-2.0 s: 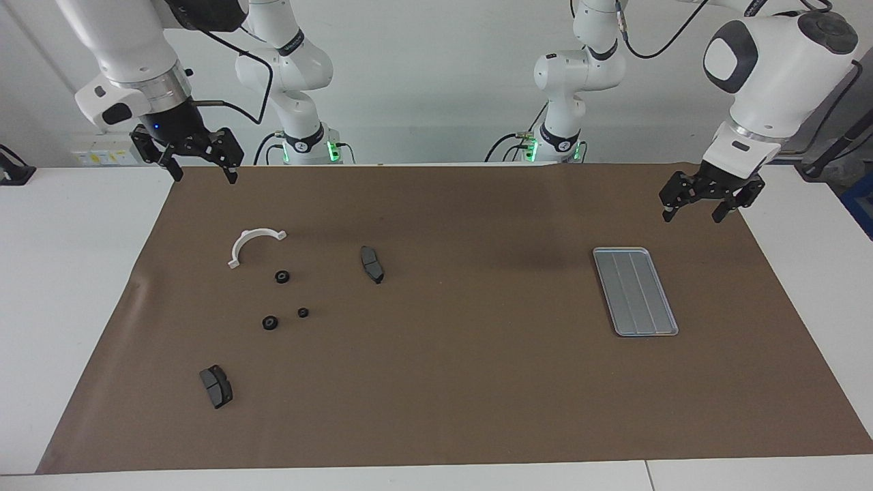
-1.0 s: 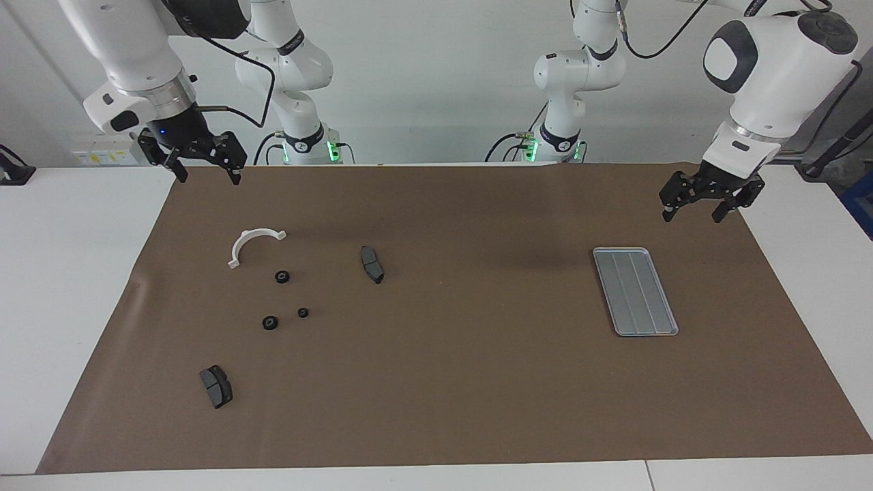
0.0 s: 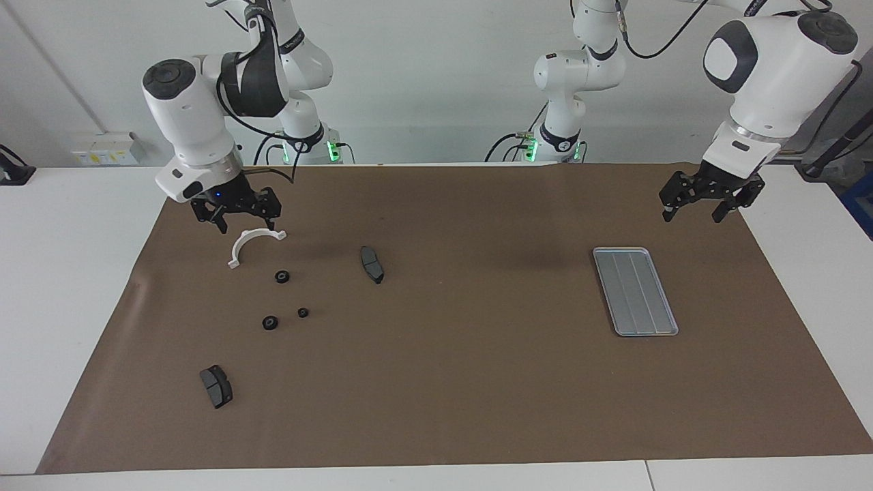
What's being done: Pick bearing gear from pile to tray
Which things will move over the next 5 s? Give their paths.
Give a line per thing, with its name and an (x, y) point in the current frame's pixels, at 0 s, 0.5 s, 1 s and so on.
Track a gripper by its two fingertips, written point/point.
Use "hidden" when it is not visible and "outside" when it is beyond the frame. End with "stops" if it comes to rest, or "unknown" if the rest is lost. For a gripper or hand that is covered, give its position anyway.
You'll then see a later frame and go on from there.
black bearing gear: (282, 277) (282, 277) (282, 277) (282, 277) (282, 277) (282, 277) (282, 277) (282, 277) (281, 277) (277, 274) (285, 259)
robot's right gripper: (227, 231)/(271, 228) (247, 263)/(287, 259) (260, 279)/(299, 274) (261, 280)/(298, 274) (265, 281)/(297, 276) (267, 281)/(291, 277) (270, 280)/(290, 277) (270, 276)/(291, 273) (275, 276)/(288, 273) (273, 274)/(286, 272) (277, 257)/(292, 257)

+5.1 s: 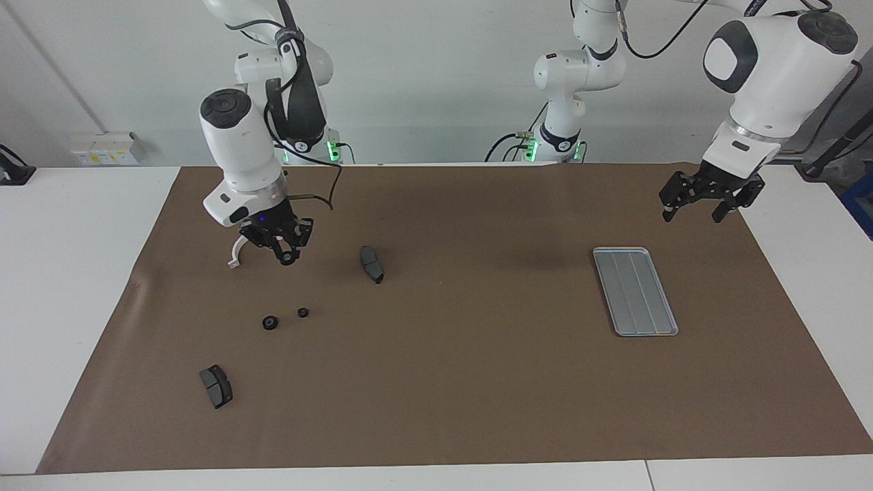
black bearing gear: (286, 258) (355, 256) (422, 261) (448, 269) (457, 274) stops
robot's left gripper: (670, 217)/(717, 218) (670, 217)/(717, 218) (670, 217)/(717, 218) (670, 217)/(717, 218) (670, 217)/(717, 218) (670, 217)/(716, 218) (668, 218)/(714, 218) (653, 217)/(700, 220) (603, 220)/(650, 221) (532, 239)/(576, 239) (480, 262)/(521, 260)
robot's right gripper: (281, 256)/(296, 255) (352, 250)/(367, 251) (417, 258)/(431, 259) (445, 268)/(458, 269) (452, 272)/(465, 272) (447, 272)/(472, 274) (440, 271)/(476, 273) (369, 277)/(409, 279) (281, 299)/(325, 297) (248, 317)/(290, 312) (248, 318)/(288, 312)

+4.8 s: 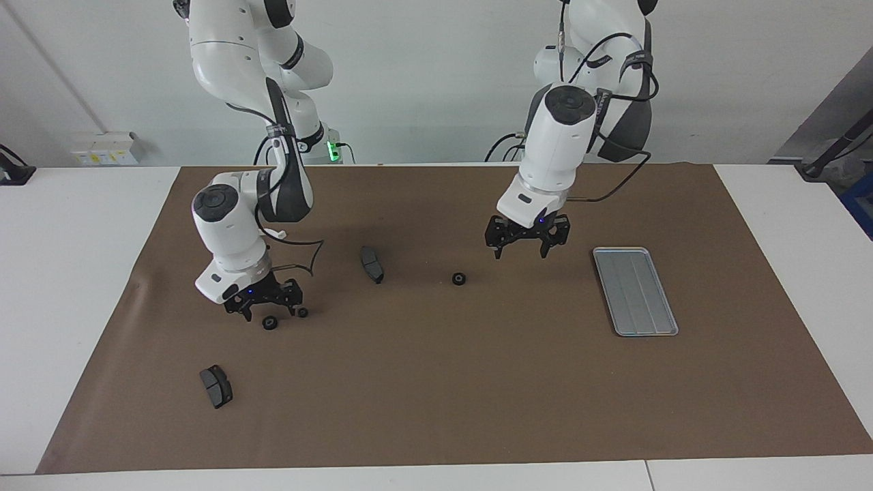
black bearing gear: (458, 278) (458, 278) (458, 278) (458, 278) (458, 278) (458, 278) (458, 278) (458, 278) (470, 281) (518, 289) (585, 297)
black bearing gear: (270, 323) (270, 323) (270, 323) (270, 323) (270, 323) (270, 323) (270, 323) (269, 322) (267, 315) (292, 299) (358, 281)
robot's left gripper: (500, 256)/(542, 254) (454, 277)/(492, 273) (446, 285)/(482, 280) (443, 283)/(478, 278) (441, 280)/(475, 275) (444, 281)/(471, 277) (449, 281)/(466, 279) (451, 281)/(464, 280) (456, 280)/(469, 277) (511, 296)/(526, 294) (583, 298)/(598, 298)
robot's right gripper: (251, 318)/(291, 313) (241, 320)/(281, 315) (247, 321)/(284, 316) (250, 324)/(282, 319) (254, 325)/(286, 321) (255, 326)/(284, 322) (261, 328)/(277, 325) (262, 327)/(277, 325) (258, 320)/(274, 318) (278, 301)/(294, 299) (356, 283)/(372, 281)

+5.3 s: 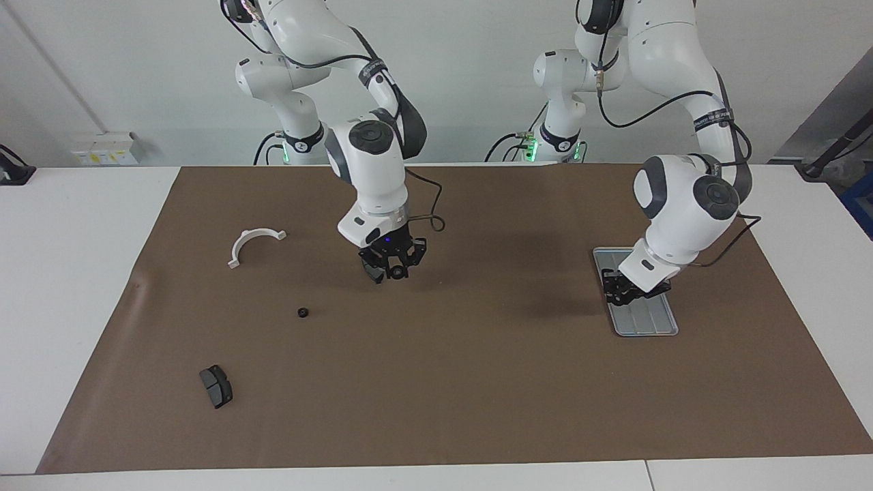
black bearing gear: (617, 299) (633, 306) stops
black bearing gear: (397, 271) (436, 275) (448, 282) stops
robot's left gripper: (611, 299)/(626, 301) (628, 307)/(643, 309) (628, 307)/(643, 310) (622, 305)/(648, 310) (581, 308)/(607, 311) (506, 296)/(529, 297) (459, 282)/(481, 281) (441, 282)/(463, 281) (441, 283)/(462, 282) (436, 282)/(457, 281) (440, 281)/(453, 280)
robot's right gripper: (390, 276)/(405, 275) (439, 281)/(453, 281) (442, 285)/(456, 285) (430, 284)/(466, 284) (383, 294)/(424, 296) (307, 315)/(351, 313) (274, 321)/(315, 314) (279, 319)/(318, 311) (280, 317)/(314, 309) stops

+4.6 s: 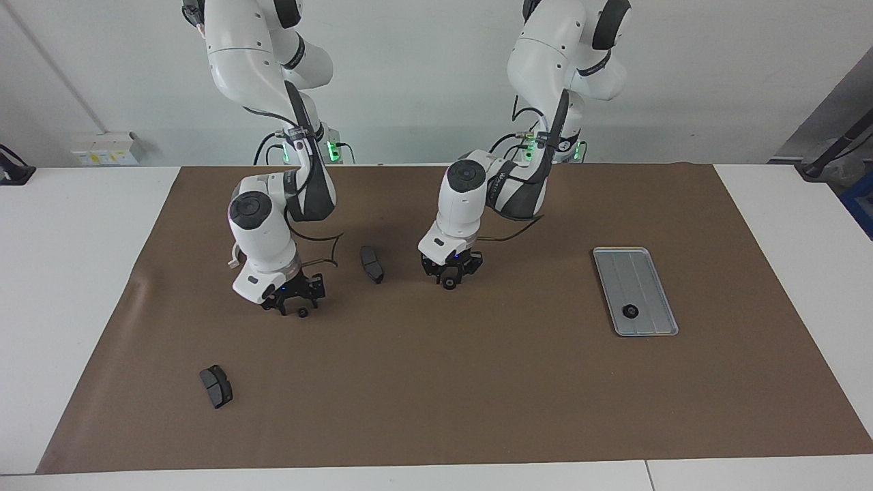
black bearing gear: (449, 284) (449, 284) (477, 295) (533, 301) (614, 297) (651, 291) stops
small black bearing gear: (303, 312) (303, 312) (303, 312) (303, 312) (303, 312) (303, 312) (318, 301) (377, 276) (435, 262) (446, 269) (454, 276)
robot's left gripper: (437, 281)/(456, 281) (441, 280)/(454, 279) (450, 282)/(463, 281) (521, 304)/(535, 303) (610, 291)/(625, 294) (653, 287)/(667, 290) (648, 283)/(668, 289) (612, 288)/(633, 291) (543, 284)/(564, 284) (532, 285)/(555, 283) (514, 287)/(536, 285)
robot's right gripper: (284, 312)/(314, 306) (285, 314)/(314, 307) (288, 316)/(316, 310) (292, 317)/(314, 312) (296, 317)/(310, 313) (299, 316)/(308, 314) (306, 311)/(316, 309) (370, 279)/(380, 279) (433, 266)/(442, 266) (449, 277)/(458, 277) (442, 277)/(468, 277)

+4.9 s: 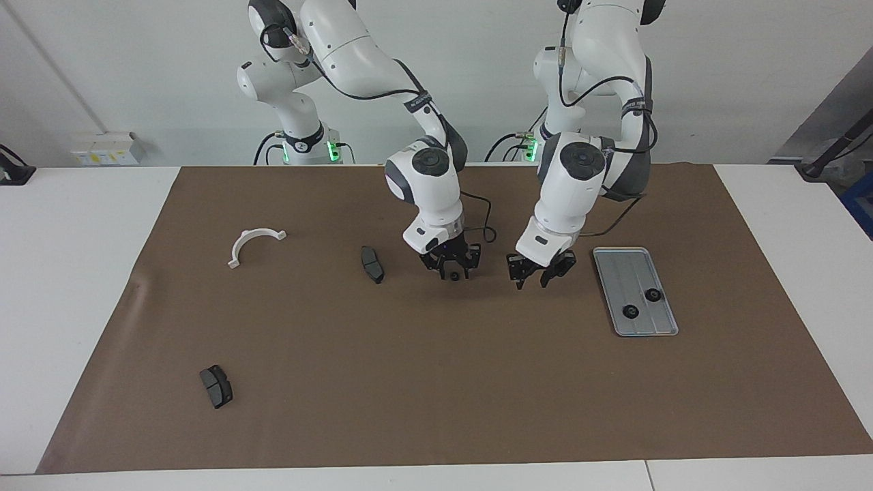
small black bearing gear: (454, 276) (454, 276) (454, 276) (454, 276) (454, 276) (454, 276) (454, 276) (471, 282) (502, 292) (576, 285) (620, 276)
robot's left gripper: (520, 286)/(542, 284) (482, 290)/(504, 288) (449, 283)/(470, 282) (445, 280)/(465, 278) (443, 278)/(461, 276) (443, 278)/(460, 276) (447, 278)/(460, 276) (452, 280)/(461, 278) (497, 295)/(506, 293) (572, 286)/(582, 287) (627, 274)/(637, 276)
robot's right gripper: (445, 278)/(466, 277) (389, 281)/(428, 281) (321, 280)/(364, 282) (240, 247)/(286, 250) (171, 202)/(220, 208) (166, 163)/(215, 170) (166, 164)/(215, 171) (169, 167)/(217, 173) (174, 171)/(222, 177) stops

